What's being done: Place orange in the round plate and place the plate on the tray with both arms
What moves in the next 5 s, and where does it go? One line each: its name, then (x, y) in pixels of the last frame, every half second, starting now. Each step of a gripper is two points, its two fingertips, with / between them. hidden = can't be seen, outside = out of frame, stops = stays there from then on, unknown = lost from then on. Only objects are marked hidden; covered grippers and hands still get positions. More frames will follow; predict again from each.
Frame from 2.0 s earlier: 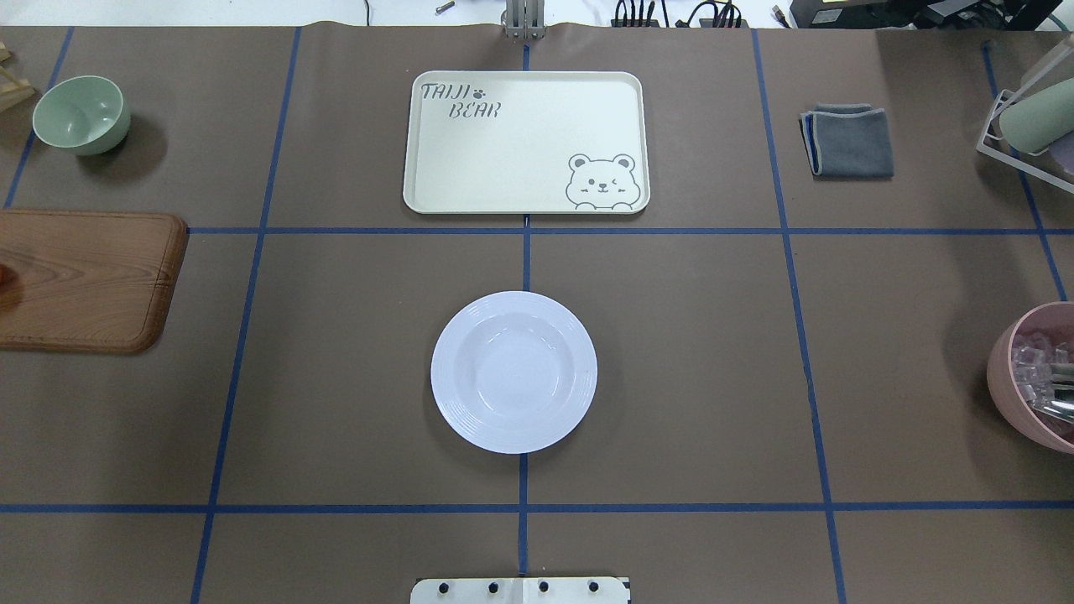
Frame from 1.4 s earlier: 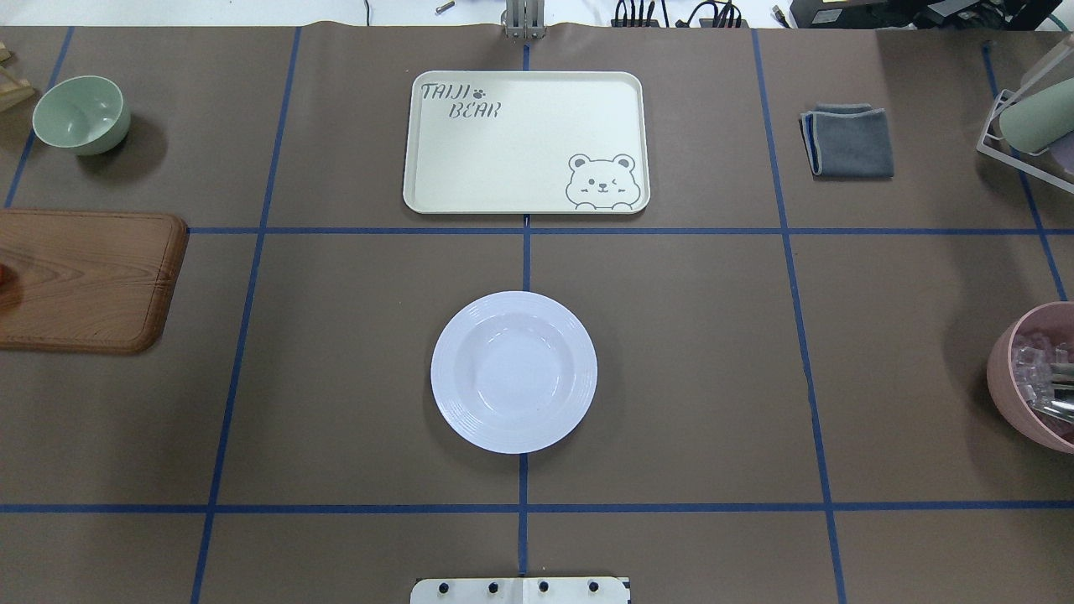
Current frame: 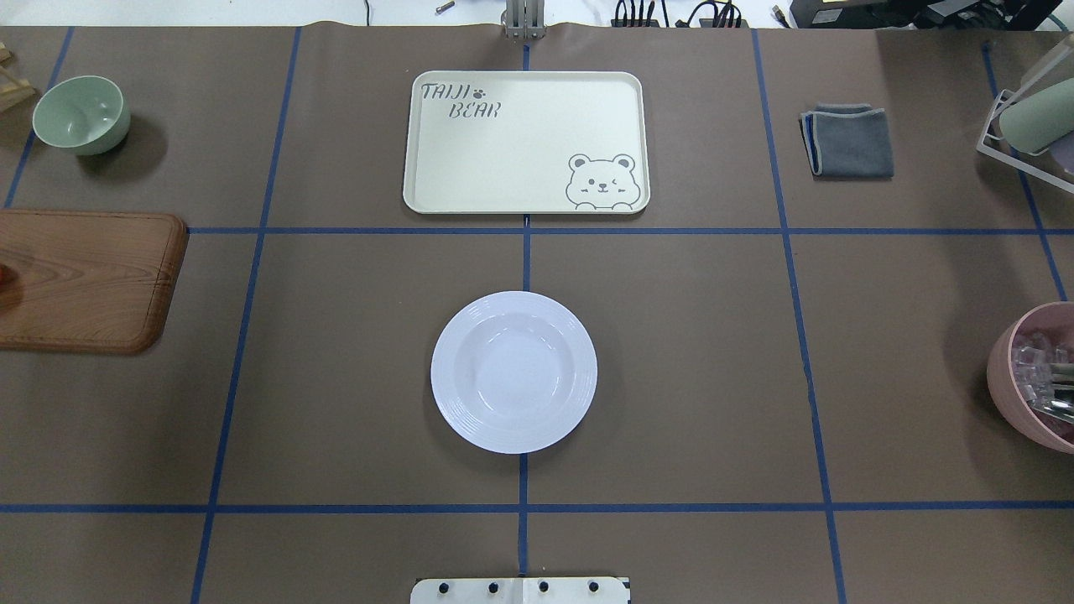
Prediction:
orange: (0, 275) (0, 275) (0, 275) (0, 275) (0, 275) (0, 275) (0, 275) (0, 275) (0, 268) (11, 239) (46, 183)
robot's left gripper: outside outside outside outside outside outside outside outside outside outside/(1, 249) (8, 176)/(61, 178)

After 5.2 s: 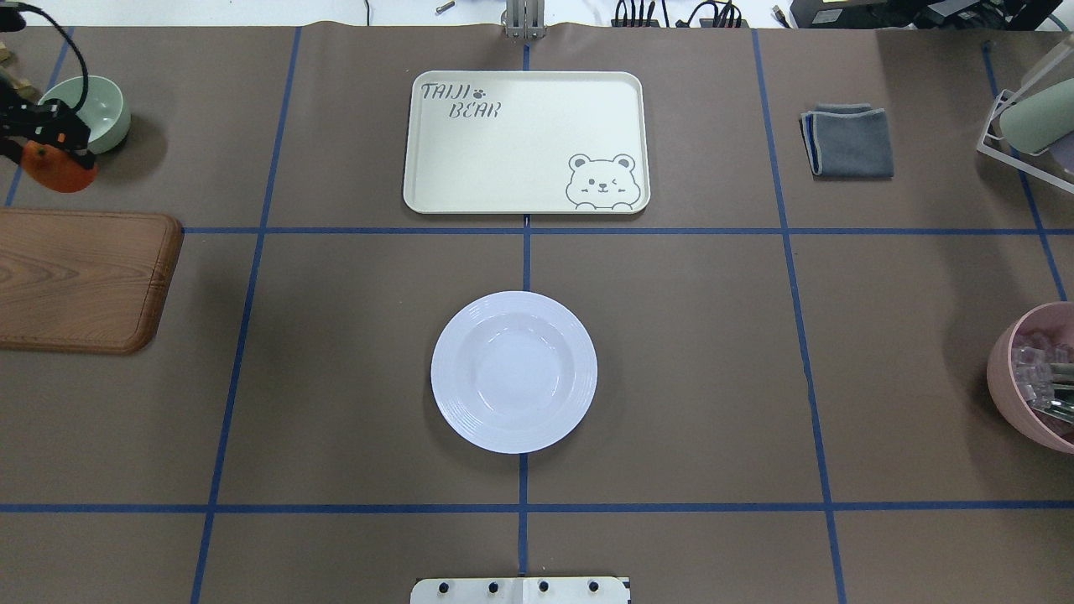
orange: (59, 163) (216, 223) (373, 283) (472, 335) (510, 355) (515, 352) stops
robot's left gripper: (54, 163)/(107, 161) (244, 192)/(295, 178) (398, 278)/(450, 260) (445, 351)/(497, 338) (487, 359)/(537, 346) (489, 358)/(539, 345) (466, 362)/(531, 347) (423, 323)/(494, 310) (386, 285)/(458, 270) (366, 275)/(438, 259) (351, 271)/(423, 254)
robot's right gripper: outside outside outside outside outside outside outside (1044, 179)/outside (883, 230)/(944, 242) (714, 286)/(770, 305) (647, 315)/(702, 333)

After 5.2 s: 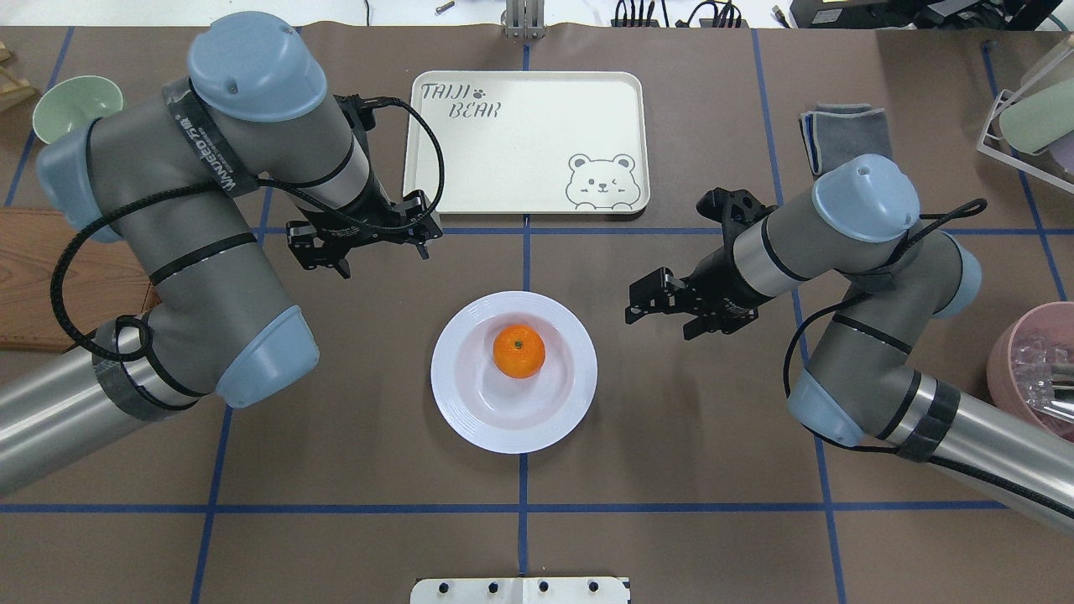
orange: (519, 352) (519, 352) (519, 352) (519, 352) (519, 352) (519, 352) (518, 352) (514, 350) (511, 348) (492, 350) (477, 348)
white round plate: (513, 371) (513, 371) (513, 371) (513, 371) (513, 371) (513, 371) (513, 371) (507, 368) (501, 366) (485, 364) (473, 362)
robot's left gripper: (350, 271)/(422, 254) (345, 272)/(416, 257) (342, 274)/(413, 259) (338, 276)/(408, 261) (337, 276)/(408, 261) (337, 276)/(408, 261) (337, 276)/(408, 261) (337, 276)/(408, 261) (337, 276)/(408, 262) (337, 276)/(408, 261) (324, 258)/(395, 243)
robot's right gripper: (632, 323)/(687, 338) (594, 344)/(646, 355) (572, 360)/(623, 368) (554, 371)/(605, 378) (544, 371)/(595, 377) (541, 370)/(592, 376) (535, 369)/(586, 376) (532, 368)/(583, 375) (529, 368)/(577, 374) (528, 366)/(559, 371) (535, 362)/(544, 363)

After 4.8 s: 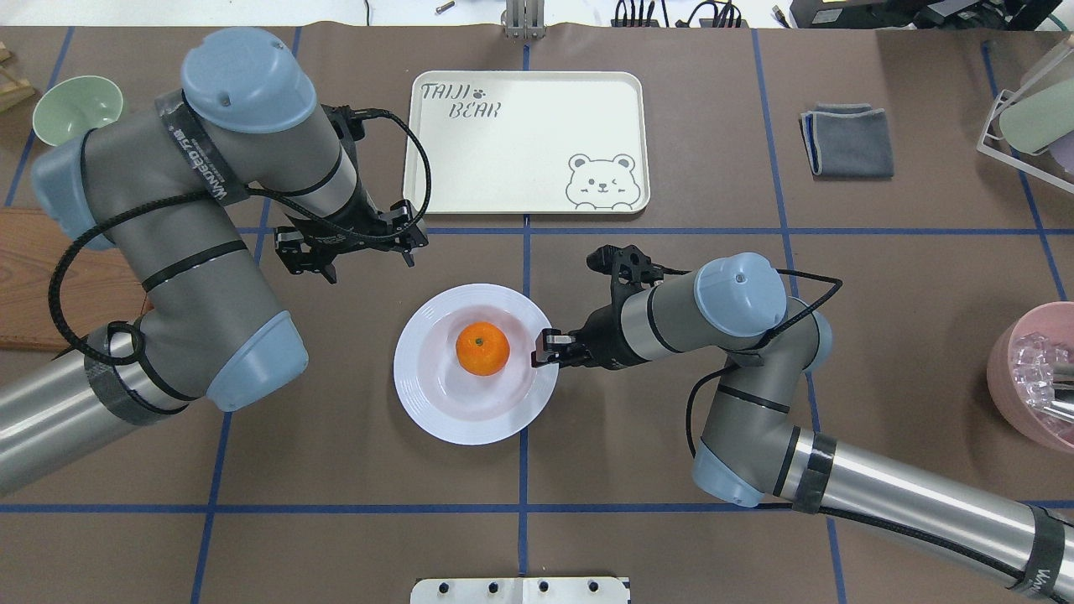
orange: (482, 349) (472, 346) (465, 341) (420, 339) (411, 304) (414, 275) (420, 183) (473, 125) (524, 83) (517, 91) (511, 98)
white round plate: (475, 364) (471, 360) (464, 353) (446, 334) (442, 305) (445, 284) (450, 194) (501, 132) (549, 85) (541, 92) (533, 98)
robot's left gripper: (335, 273)/(406, 258) (299, 241)/(372, 229) (272, 226)/(348, 215) (271, 227)/(346, 216) (265, 231)/(340, 221) (222, 221)/(300, 213) (181, 203)/(262, 198) (156, 191)/(239, 187) (144, 185)/(228, 183) (137, 180)/(222, 177) (132, 176)/(217, 172)
robot's right gripper: (534, 365)/(549, 367) (533, 356)/(541, 357) (523, 342)/(527, 344) (499, 315)/(501, 317) (494, 286)/(497, 288) (502, 244)/(505, 246) (514, 178)/(516, 181) (565, 128)/(567, 130) (593, 104)/(594, 107) (575, 97)/(576, 100) (568, 117)/(569, 119)

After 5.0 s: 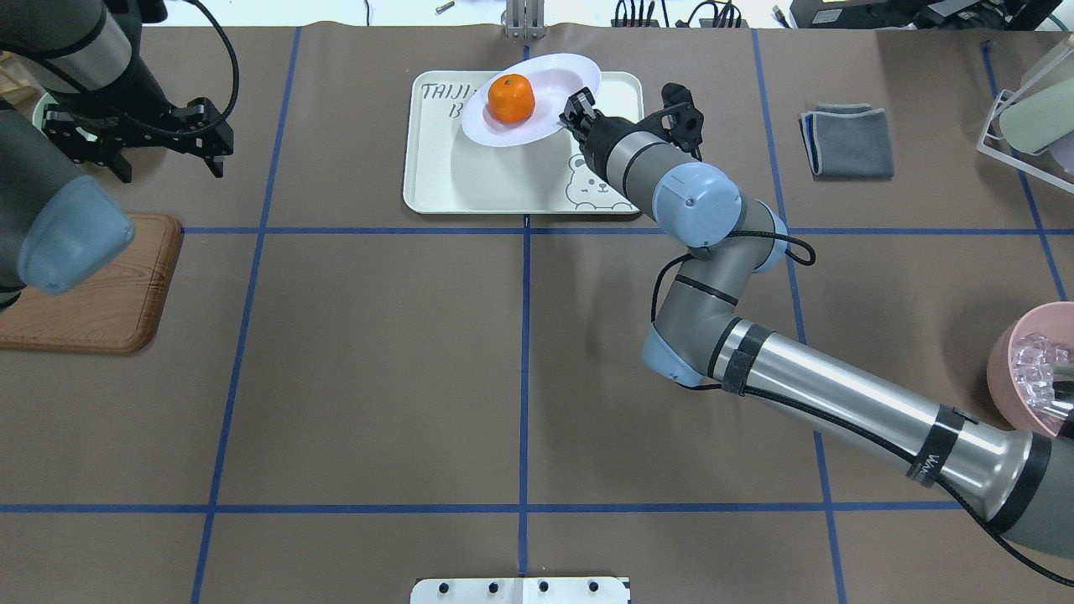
orange: (510, 99) (505, 116) (501, 122) (502, 126) (505, 129) stops
white round plate: (532, 99) (525, 116) (522, 124) (523, 129) (526, 134) stops
robot's left gripper: (131, 175)/(217, 172) (130, 174)/(215, 171) (130, 174)/(215, 171) (130, 174)/(215, 170) (130, 173)/(215, 170) (126, 170)/(212, 166) (94, 157)/(182, 160) outside/(88, 161) outside outside outside
robot's right gripper: (568, 119)/(569, 121) (562, 135)/(563, 137) (560, 143)/(561, 146) (561, 150)/(563, 154) (566, 134)/(586, 170) (599, 158)/(645, 192) (693, 171)/(751, 189) (813, 176)/(880, 174) (991, 181)/(1059, 166) outside outside

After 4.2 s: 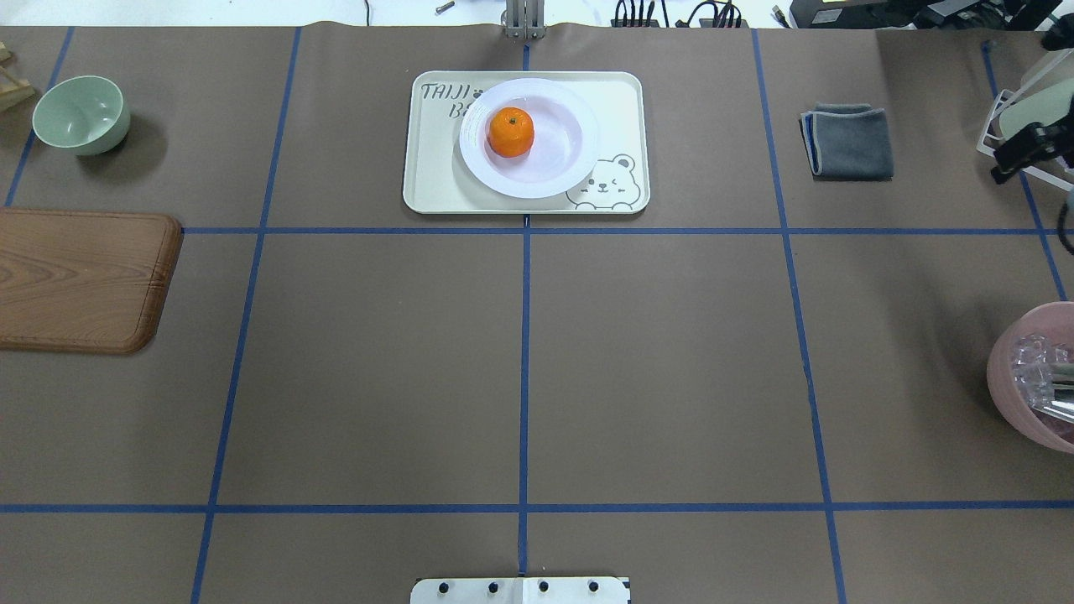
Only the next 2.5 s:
robot's right gripper: (1058, 190)/outside outside outside outside stops

